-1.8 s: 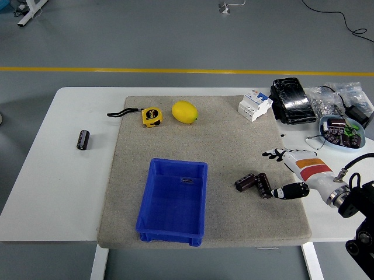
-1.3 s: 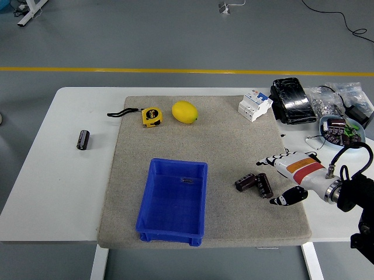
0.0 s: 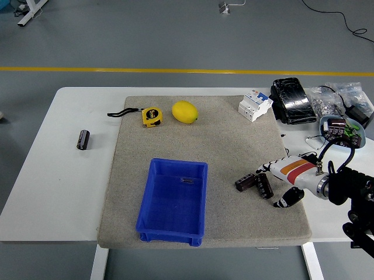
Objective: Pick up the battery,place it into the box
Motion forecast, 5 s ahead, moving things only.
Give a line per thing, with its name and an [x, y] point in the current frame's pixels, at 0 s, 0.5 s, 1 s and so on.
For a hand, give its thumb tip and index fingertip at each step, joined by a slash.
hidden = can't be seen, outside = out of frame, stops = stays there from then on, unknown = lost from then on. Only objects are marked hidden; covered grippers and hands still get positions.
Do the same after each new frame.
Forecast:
dark cylindrical battery: [264, 185] [264, 185] [264, 185] [264, 186] [264, 187] [263, 185] [246, 178] [210, 180] [184, 198] [178, 211] [177, 212]
white five-fingered robot hand: [273, 205]/[256, 172] [268, 206]/[254, 174] [265, 201]/[256, 171] [264, 200]/[258, 173] [264, 201]/[260, 175] [262, 199]/[261, 172] [247, 192]/[244, 164] [213, 196]/[206, 165] [188, 208]/[175, 171] [194, 201]/[177, 161] [225, 189]/[209, 153]

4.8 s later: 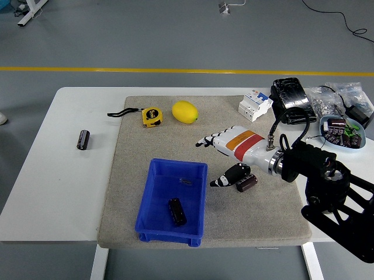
white five-fingered robot hand: [210, 184]/[196, 145] [241, 194]/[225, 163] [247, 197]/[236, 173] [249, 197]/[243, 176] [249, 196]/[246, 178] [250, 195]/[248, 180] [249, 194]/[248, 180] [249, 194]/[248, 179] [248, 190]/[249, 176] [250, 190]/[250, 175] [248, 193]/[248, 178]

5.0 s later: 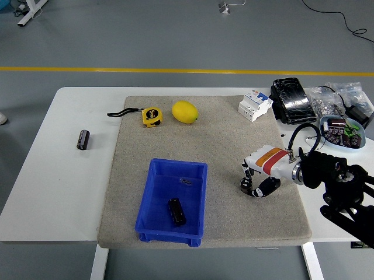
dark cylindrical battery: [247, 185] [249, 183] [249, 183] [251, 185] [251, 186] stops
white five-fingered robot hand: [248, 193]/[248, 178] [249, 193]/[244, 175] [245, 197]/[240, 178] [248, 196]/[246, 180] [247, 196]/[246, 181] [246, 195]/[246, 182] [248, 192]/[248, 181] [245, 193]/[247, 184] [243, 195]/[245, 186] stops

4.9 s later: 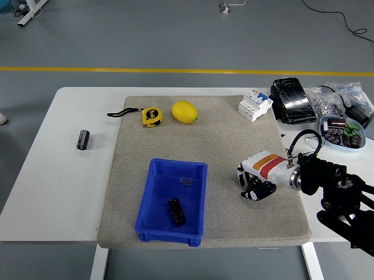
dark cylindrical battery: [177, 212] [177, 212] [177, 212] [177, 212] [177, 212] [177, 212] [177, 212] [177, 212] [177, 212] [176, 212] [169, 213]
dark cylindrical battery: [254, 186] [254, 186] [254, 186] [254, 186] [254, 186] [249, 184] [249, 185] [248, 180] [232, 174] [199, 183] [185, 205]
white five-fingered robot hand: [241, 194]/[243, 186] [242, 193]/[243, 185] [244, 195]/[240, 182] [249, 204]/[234, 174] [259, 197]/[244, 182] [255, 188]/[242, 183] [255, 190]/[242, 185] [254, 184]/[241, 179] [238, 178]/[224, 173] [207, 184]/[190, 179] [199, 199]/[169, 182]

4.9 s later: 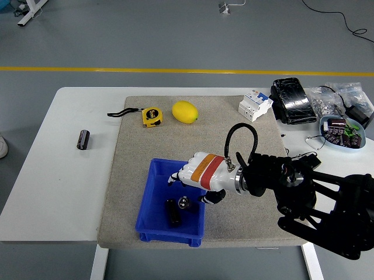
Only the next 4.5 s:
dark cylindrical battery: [173, 212] [153, 216] stops
white five-fingered robot hand: [199, 199]/[169, 184] [199, 200]/[166, 175] [221, 167]/[197, 135] [254, 144]/[244, 108] [277, 136]/[283, 103] [276, 144]/[289, 120] [278, 161]/[278, 136] [286, 164]/[277, 138] [292, 160]/[281, 135] [295, 156]/[285, 134]

